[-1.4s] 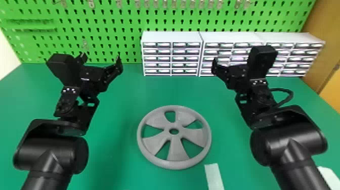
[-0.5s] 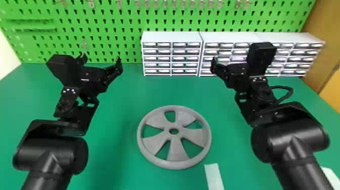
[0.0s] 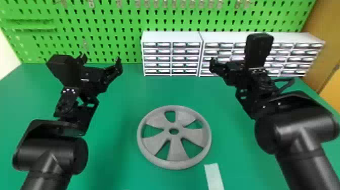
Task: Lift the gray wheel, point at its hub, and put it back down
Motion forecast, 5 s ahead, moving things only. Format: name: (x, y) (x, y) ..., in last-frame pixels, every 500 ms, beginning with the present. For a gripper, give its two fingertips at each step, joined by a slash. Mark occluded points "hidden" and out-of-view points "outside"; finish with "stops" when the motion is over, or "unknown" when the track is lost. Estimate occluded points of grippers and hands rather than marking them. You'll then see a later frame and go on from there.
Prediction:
robot's left gripper: (88, 54)/(120, 57) (89, 55)/(120, 58) (90, 56)/(120, 59) (90, 57)/(121, 60) (91, 57)/(121, 60) (92, 58)/(122, 61) stops
robot's right gripper: (214, 57)/(245, 54) (212, 62)/(242, 58) (210, 73)/(239, 68) (202, 90)/(229, 84) (199, 104)/(224, 98) (198, 114)/(222, 109) (196, 122)/(218, 116) (197, 126)/(220, 119) stops

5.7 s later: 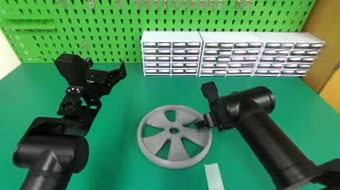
gray spoked wheel: (175, 136) (176, 136) (177, 134) (178, 132) (180, 114) (182, 95) (186, 72) (191, 42) (193, 27) (191, 21) (192, 20)
robot's left gripper: (94, 59)/(124, 62) (94, 59)/(124, 62) (95, 59)/(125, 62) (95, 60)/(124, 63) (95, 60)/(124, 63) (94, 61)/(124, 65) (94, 62)/(124, 65) (95, 63)/(124, 66) (97, 65)/(126, 69) (102, 67)/(130, 71) (102, 68)/(131, 73)
robot's right gripper: (199, 125)/(221, 118) (203, 124)/(215, 121) (207, 124)/(210, 123) (206, 122)/(208, 121) (206, 119)/(208, 118) (208, 94)/(211, 93) (220, 58)/(224, 57) (231, 29)/(235, 28) (237, 12)/(241, 11) (235, 9)/(239, 9) (236, 7)/(241, 7)

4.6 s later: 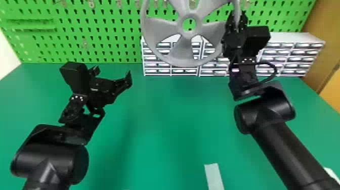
gray spoked wheel: (190, 20) (193, 20) (194, 22) (193, 27) (193, 29) (189, 30) (183, 33) (177, 39) (171, 43) (169, 44) (168, 44)
robot's left gripper: (102, 67)/(130, 72) (102, 68)/(131, 73) (117, 66)/(134, 70) (131, 69)/(131, 69) (133, 71)/(133, 72) (147, 65)/(147, 66) (168, 58)/(168, 58) (174, 51)/(175, 51) (174, 51)/(174, 51) (171, 50)/(171, 50) (170, 49)/(171, 49)
robot's right gripper: (236, 8)/(240, 8) (237, 7)/(241, 7) (239, 14)/(243, 14) (238, 18)/(242, 18) (238, 18)/(243, 18) (233, 17)/(237, 17) (228, 20)/(232, 19) (221, 25)/(225, 24) (214, 27)/(218, 27) (212, 28)/(216, 27) (211, 28)/(216, 28)

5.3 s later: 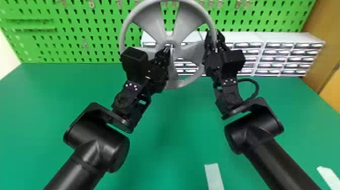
gray spoked wheel: (168, 44) (169, 44) (170, 44) (176, 41) (179, 40) (177, 42) (173, 46) (170, 58) (169, 82) (168, 107) (167, 127)
robot's left gripper: (170, 49)/(171, 49) (171, 49)/(171, 49) (173, 49)/(173, 49) (172, 52)/(172, 52) (132, 53)/(132, 53) (83, 52)/(83, 52) (71, 54)/(71, 54) (75, 55)/(75, 55) (77, 57)/(77, 57) (79, 58)/(79, 58) (80, 59)/(81, 59)
robot's right gripper: (211, 28)/(215, 28) (212, 28)/(216, 28) (213, 28)/(217, 28) (219, 27)/(223, 26) (223, 26)/(227, 26) (221, 26)/(225, 25) (218, 27)/(222, 27) (208, 43)/(211, 42) (204, 69)/(207, 69) (199, 95)/(202, 94) (196, 114)/(198, 113)

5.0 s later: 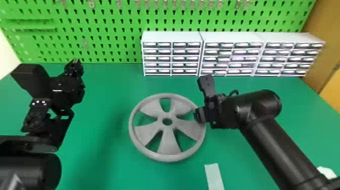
gray spoked wheel: (167, 127) (169, 133) (170, 135) (171, 137) stops
robot's left gripper: (80, 59)/(81, 59) (81, 60)/(82, 60) (83, 61)/(83, 61) (83, 61)/(84, 61) (84, 61)/(85, 61) (85, 62)/(85, 62) (85, 62)/(85, 62) (85, 62)/(85, 62) (93, 57)/(93, 57) (96, 52)/(107, 52) (100, 55)/(123, 56)
robot's right gripper: (196, 114)/(198, 113) (197, 121)/(200, 120) (198, 123)/(201, 123) (199, 125)/(202, 124) (200, 125)/(203, 125) (197, 125)/(208, 122) (198, 117)/(213, 114) (209, 80)/(226, 78) (222, 54)/(242, 53) (221, 53)/(241, 53) (220, 59)/(242, 60)

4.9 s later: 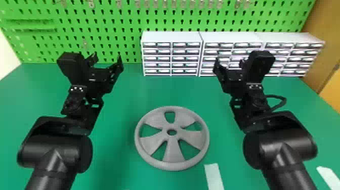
robot's left gripper: (99, 54)/(121, 56) (101, 48)/(126, 51) (99, 47)/(124, 50) (93, 27)/(119, 30) outside outside outside outside outside outside outside
robot's right gripper: (220, 58)/(241, 59) (221, 64)/(246, 65) (220, 64)/(245, 65) (224, 43)/(252, 44) outside outside outside outside outside outside outside

